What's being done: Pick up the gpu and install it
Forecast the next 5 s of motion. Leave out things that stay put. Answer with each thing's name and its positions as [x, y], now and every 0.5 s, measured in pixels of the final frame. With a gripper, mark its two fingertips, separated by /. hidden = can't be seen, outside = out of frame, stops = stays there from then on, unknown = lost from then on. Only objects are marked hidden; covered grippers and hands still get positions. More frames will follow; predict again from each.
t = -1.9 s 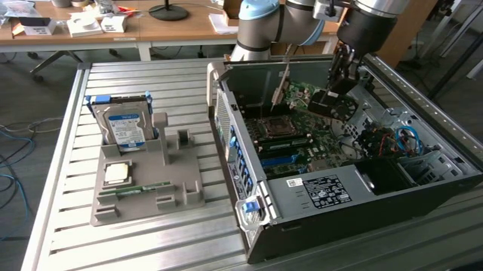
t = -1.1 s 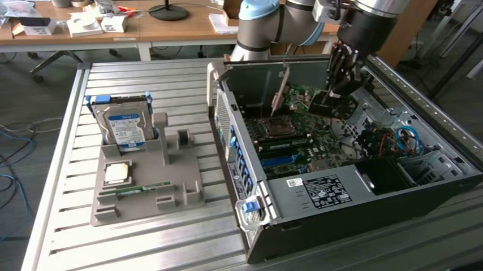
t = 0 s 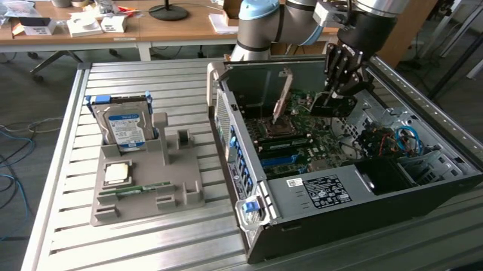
green graphics card with black cooler: [315, 102] [316, 103] [316, 103] [317, 104] [317, 105] [316, 106] [315, 106] [313, 107] [312, 108] [310, 110] [308, 114]
gripper: [327, 98]/[330, 103] [327, 98]/[331, 103] [328, 98]/[331, 104] [328, 99]/[332, 104] [327, 99]/[331, 105] [326, 100]/[330, 106] [325, 101]/[329, 106] [323, 102]/[327, 107] [321, 102]/[325, 107] [320, 104]/[324, 110] [318, 108]/[322, 113]

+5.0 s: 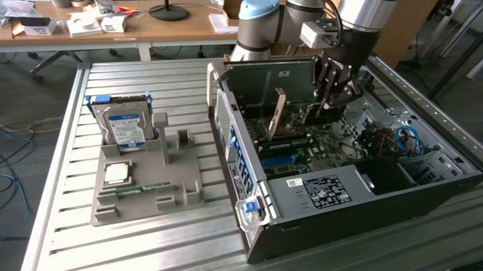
green graphics card with black cooler: [308, 114] [306, 117] [305, 120] [303, 123] [300, 126] [298, 127] [297, 129] [297, 129] [296, 130] stops
gripper: [318, 108]/[322, 113] [316, 111]/[320, 116] [315, 114]/[319, 119] [313, 116]/[317, 121] [311, 120]/[315, 125] [308, 121]/[312, 126] [308, 122]/[312, 127] [308, 122]/[312, 127] [307, 124]/[311, 129] [306, 126]/[310, 131] [306, 128]/[309, 133]

